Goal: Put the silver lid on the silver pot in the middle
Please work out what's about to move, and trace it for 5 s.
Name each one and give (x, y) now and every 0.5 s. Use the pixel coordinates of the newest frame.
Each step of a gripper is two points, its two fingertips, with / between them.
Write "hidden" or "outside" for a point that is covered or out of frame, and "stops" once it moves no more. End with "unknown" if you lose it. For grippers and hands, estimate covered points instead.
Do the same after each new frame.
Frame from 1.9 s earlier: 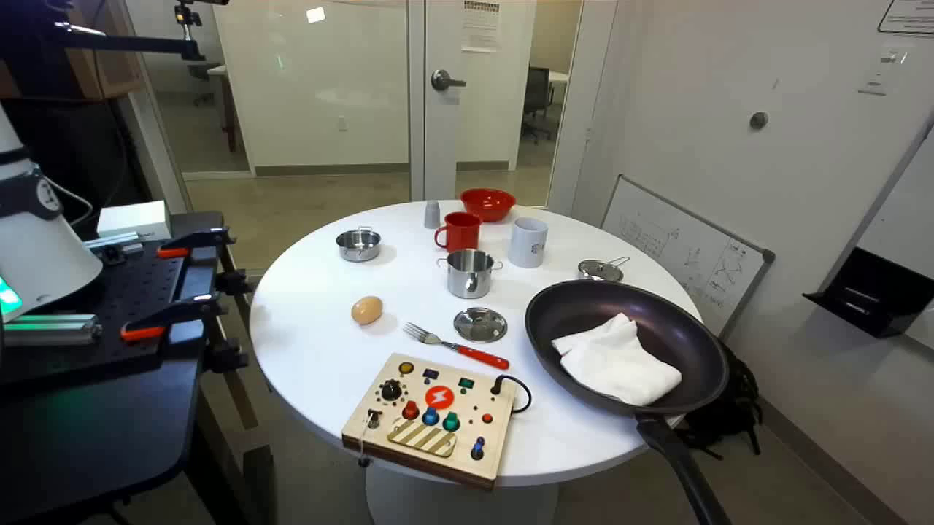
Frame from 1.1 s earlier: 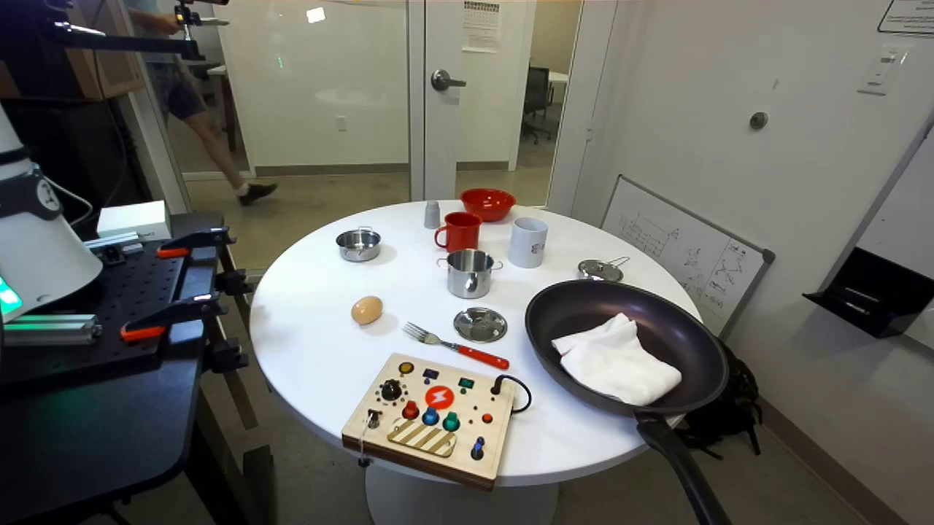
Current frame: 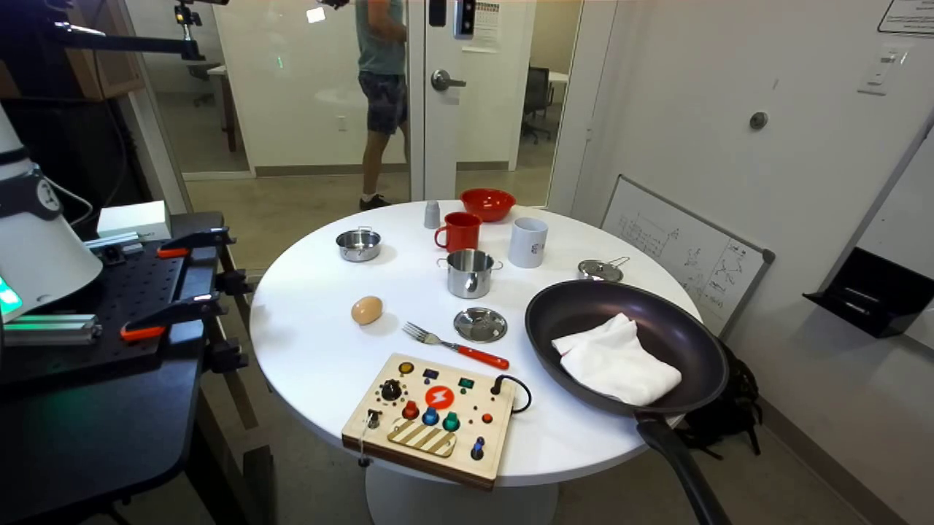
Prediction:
gripper: (465, 42)/(440, 31) (471, 103)/(448, 85) (464, 177)/(450, 149) (461, 215)/(455, 187) (465, 231)/(467, 208) (481, 237)/(483, 214) (484, 251)/(486, 228) (486, 255)/(489, 233) (505, 280)/(518, 261) (509, 294)/(521, 276) (520, 302)/(525, 279)

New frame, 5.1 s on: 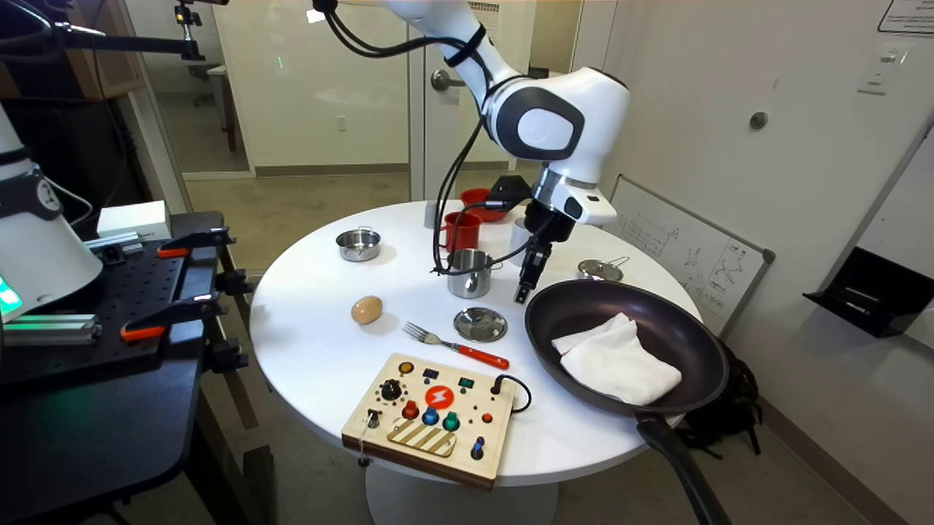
gripper: (519, 303)/(524, 281) (517, 311)/(522, 288) (515, 320)/(521, 296) (498, 332)/(507, 309) (491, 337)/(502, 314) (493, 350)/(504, 322) (505, 350)/(508, 320) (507, 333)/(506, 305) (497, 333)/(497, 305) (486, 333)/(487, 305) (479, 334)/(480, 308)

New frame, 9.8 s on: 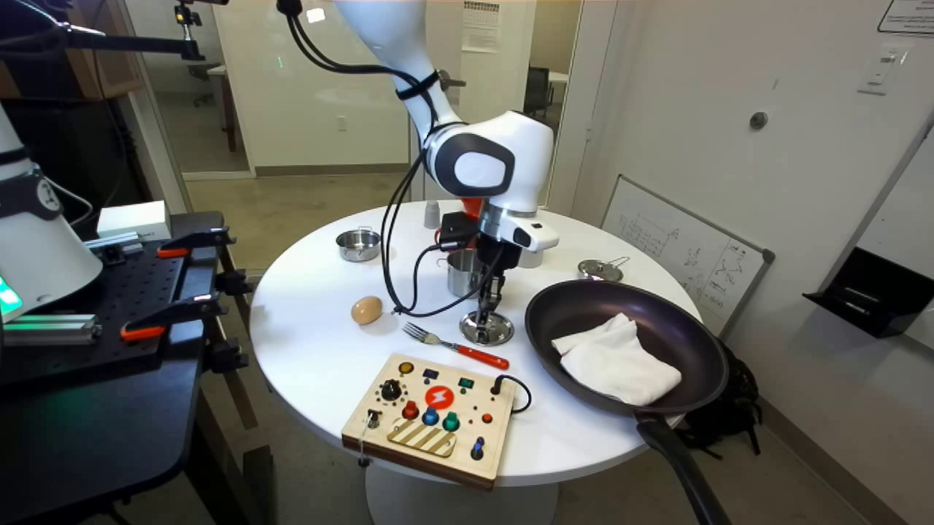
silver lid: (487, 327) (489, 322) (491, 316) (500, 303) (501, 288) (491, 276) (487, 270) (483, 264) stops
gripper: (481, 325)/(481, 324) (484, 324)/(484, 323) (486, 314)/(486, 312) (495, 301)/(494, 300) (497, 287)/(497, 286) (487, 276)/(486, 275) (483, 269)/(482, 268) (480, 264)/(479, 263) stops

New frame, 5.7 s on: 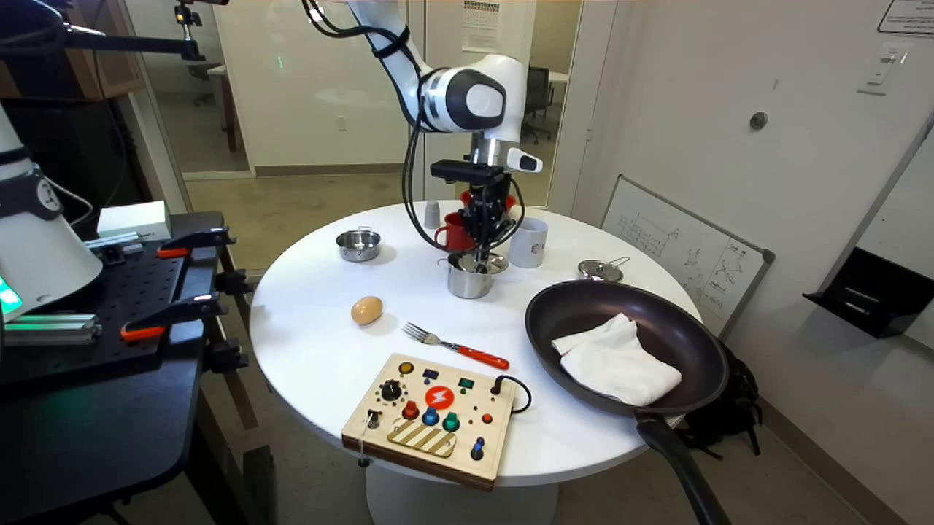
gripper: (482, 262)/(480, 261) (484, 261)/(482, 261) (481, 259)/(479, 258) (479, 257)/(477, 256) (481, 258)/(479, 257) (479, 254)/(477, 254) (472, 252)/(470, 252) (469, 254)/(468, 254) (475, 255)/(462, 253) (487, 252)/(455, 247) (494, 255)/(468, 249)

